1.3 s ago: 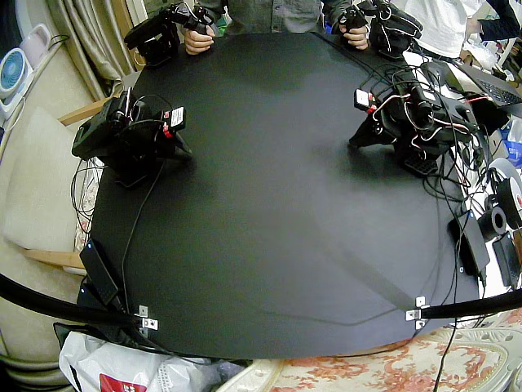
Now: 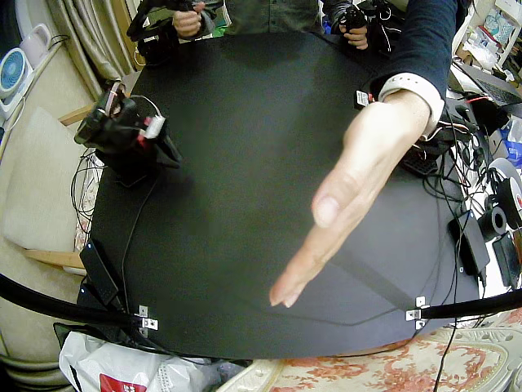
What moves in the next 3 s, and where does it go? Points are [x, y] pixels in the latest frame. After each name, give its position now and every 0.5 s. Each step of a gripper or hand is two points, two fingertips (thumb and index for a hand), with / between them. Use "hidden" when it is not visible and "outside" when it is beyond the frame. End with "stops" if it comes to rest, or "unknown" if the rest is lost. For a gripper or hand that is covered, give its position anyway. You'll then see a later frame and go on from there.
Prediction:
left gripper: [179, 167]/[181, 162] [225, 212]/[228, 206] [271, 258]/[276, 251] [253, 229]/[259, 220] [139, 88]/[146, 77] [172, 131]/[174, 124] [192, 152]/[193, 148]
hand with white wristband: [323, 226]/[273, 305] [319, 234]/[278, 314] [315, 242]/[283, 324] [312, 247]/[285, 330] outside [472, 37]/[484, 46] [464, 52]/[479, 71]
operator's left hand: [202, 7]/[197, 13] outside outside outside outside [211, 20]/[206, 24] [218, 28]/[208, 34]

